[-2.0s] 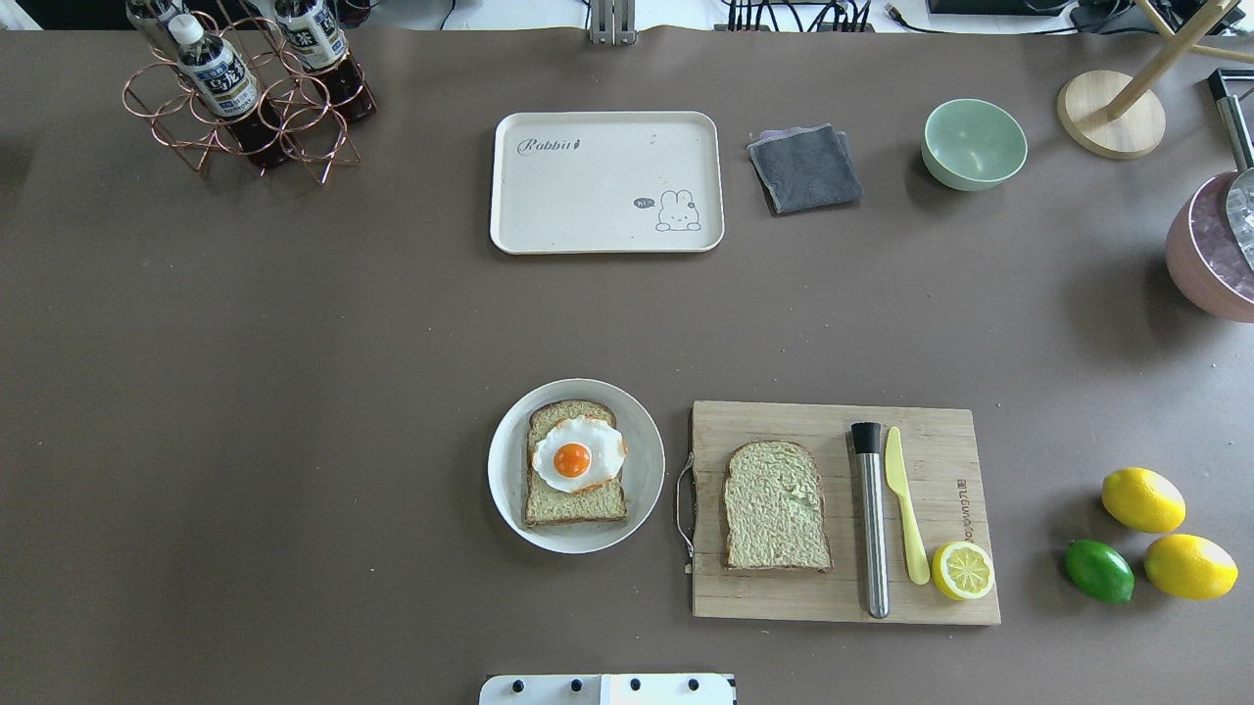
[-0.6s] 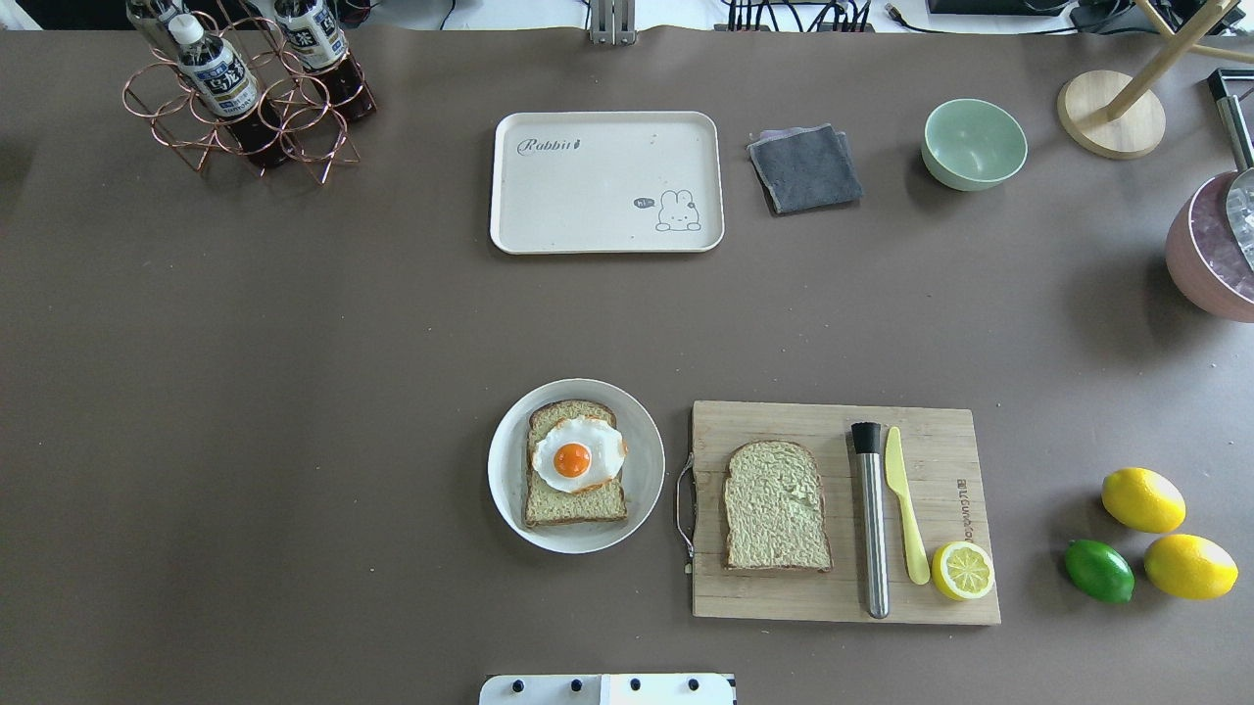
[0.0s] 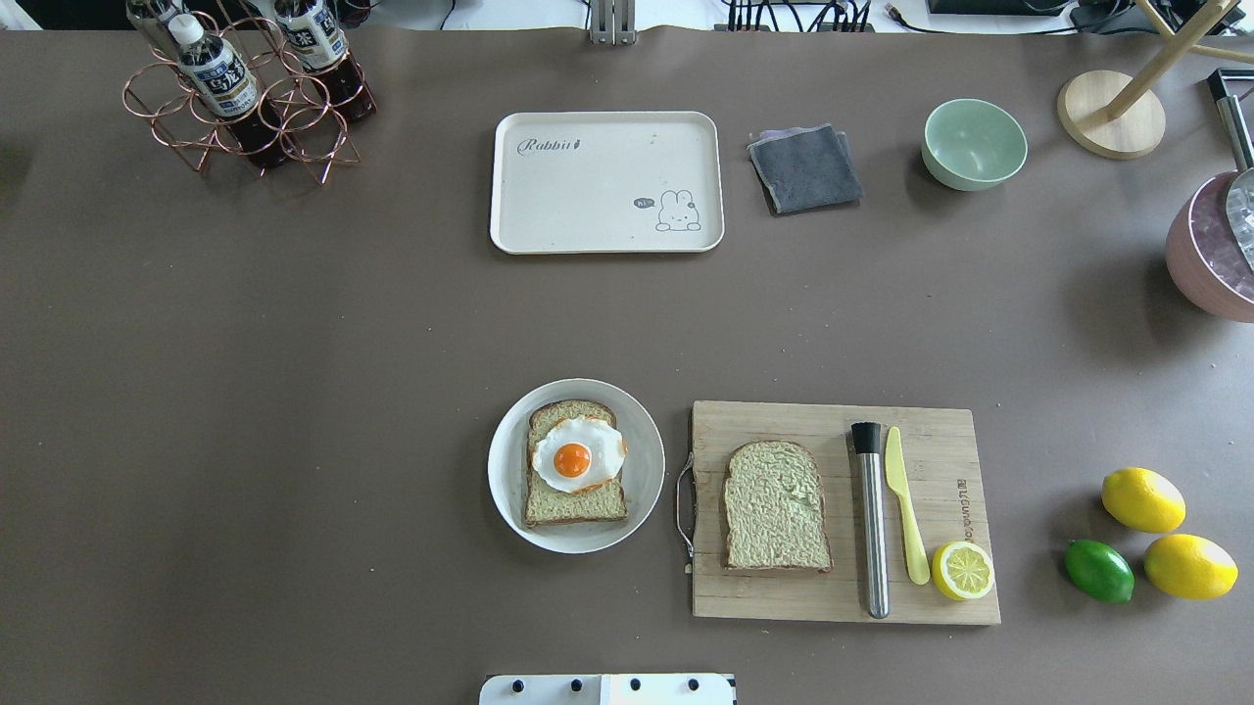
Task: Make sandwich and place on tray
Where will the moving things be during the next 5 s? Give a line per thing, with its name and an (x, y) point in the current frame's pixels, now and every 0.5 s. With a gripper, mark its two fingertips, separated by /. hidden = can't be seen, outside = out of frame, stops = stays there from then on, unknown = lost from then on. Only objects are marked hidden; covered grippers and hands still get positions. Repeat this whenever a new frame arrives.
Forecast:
plain bread slice: (776, 507) (776, 507) (776, 507) (776, 507) (776, 507) (776, 507) (776, 507) (776, 507) (776, 507) (781, 509) (747, 487)
robot's right gripper: outside outside (1240, 255)/outside (1103, 302)/(1177, 312) (932, 391)/(1013, 405) (804, 479)/(876, 490) (756, 515)/(819, 526) (774, 500)/(830, 510) (779, 501)/(834, 510) (788, 506)/(827, 511) (803, 492)/(806, 493)

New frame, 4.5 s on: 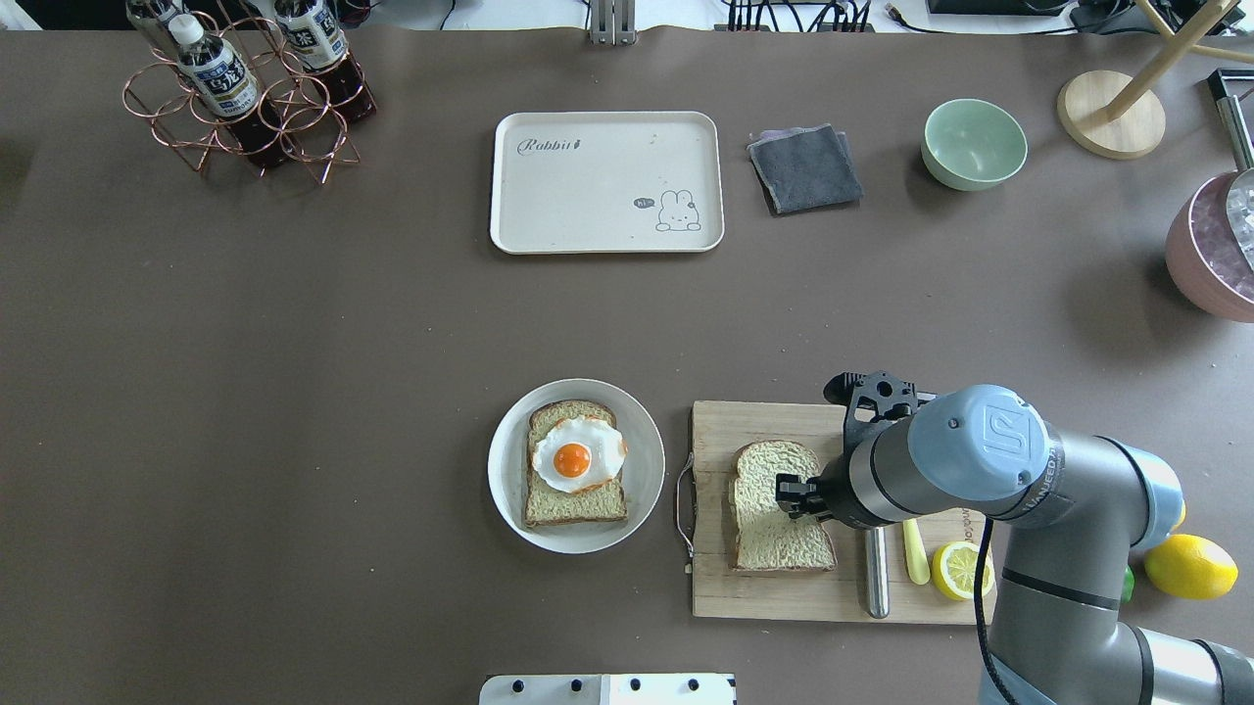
plain bread slice: (782, 509) (744, 485) (706, 461) (633, 453) (580, 460) (575, 459) (557, 455) stops
robot's left gripper: outside outside outside outside outside outside outside outside outside/(4, 291) (199, 386)/(267, 366) (381, 472)/(447, 460)
robot's right gripper: (791, 506)/(822, 510) (802, 490)/(806, 490) (749, 457)/(752, 458) (675, 448)/(678, 448) (619, 456)/(622, 456) (618, 459)/(620, 459) (595, 452)/(603, 454) (575, 423)/(639, 442) (616, 372)/(685, 397) (727, 333)/(798, 350) (848, 314)/(920, 322)

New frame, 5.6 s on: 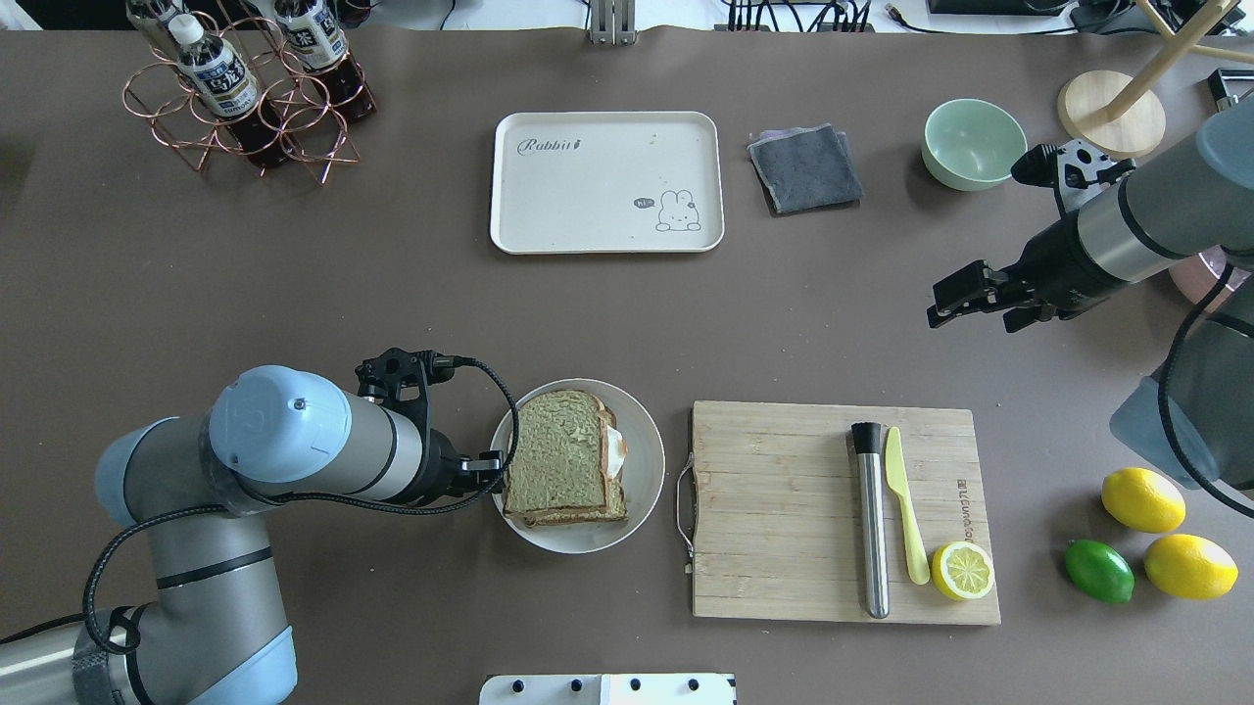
plain bread slice: (556, 452) (556, 452) (556, 452) (557, 454) (558, 456) (554, 415) (547, 319) (553, 215) (575, 150) (581, 149) (587, 158)
round white plate: (576, 466) (576, 466) (576, 466) (577, 467) (580, 470) (575, 429) (568, 334) (572, 230) (594, 166) (599, 165) (602, 174)
bread slice with fried egg: (576, 464) (576, 464) (576, 464) (577, 465) (578, 468) (573, 427) (568, 334) (572, 232) (592, 168) (597, 167) (601, 176)
robot's left gripper: (461, 489)/(500, 484) (475, 481)/(502, 478) (485, 479)/(512, 476) (491, 478)/(506, 476) (497, 476)/(500, 476) (492, 439)/(494, 439) (477, 361)/(479, 360) (487, 235)/(489, 234) (514, 179)/(515, 178) (521, 177)/(523, 176) (529, 187)/(531, 186)

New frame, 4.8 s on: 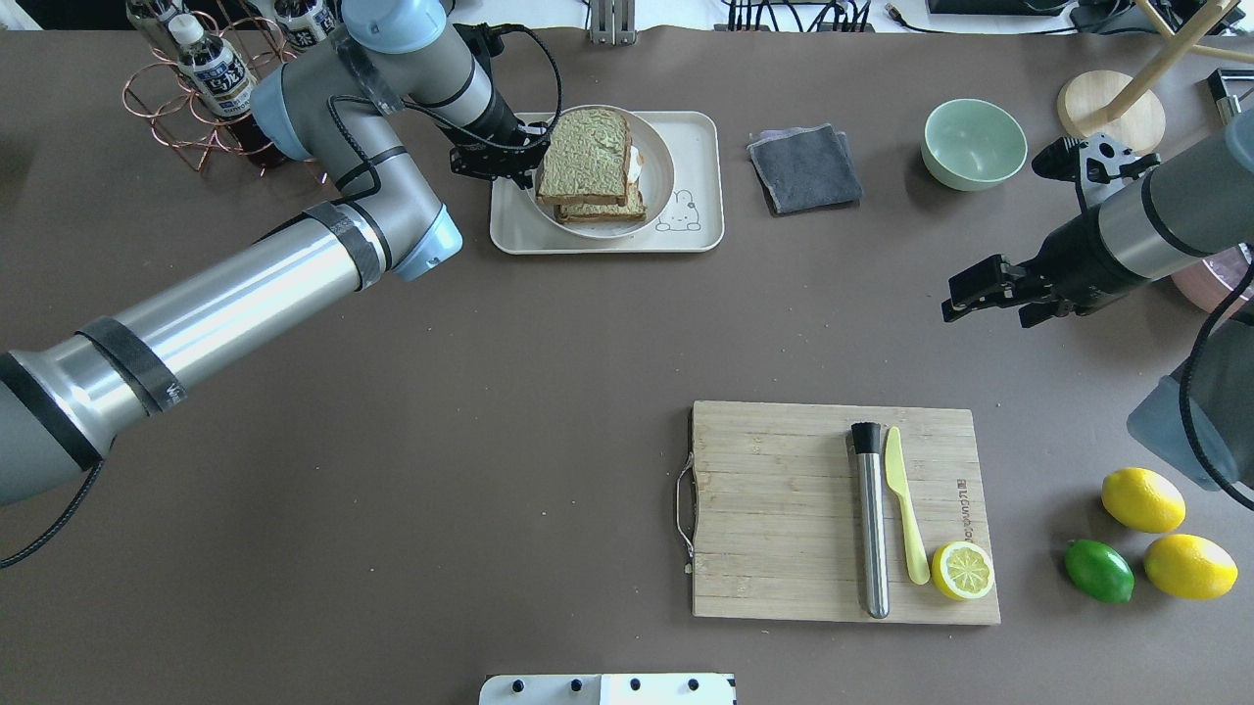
robot's left gripper: (527, 185)/(529, 184) (523, 189)/(540, 184) (490, 172)/(530, 160) (328, 152)/(376, 145) (32, 151)/(88, 162) outside outside outside stops
robot's right gripper: (947, 314)/(1019, 318) (946, 315)/(1017, 319) (959, 303)/(1032, 309) (1049, 265)/(1127, 263) (1201, 246)/outside outside outside stops

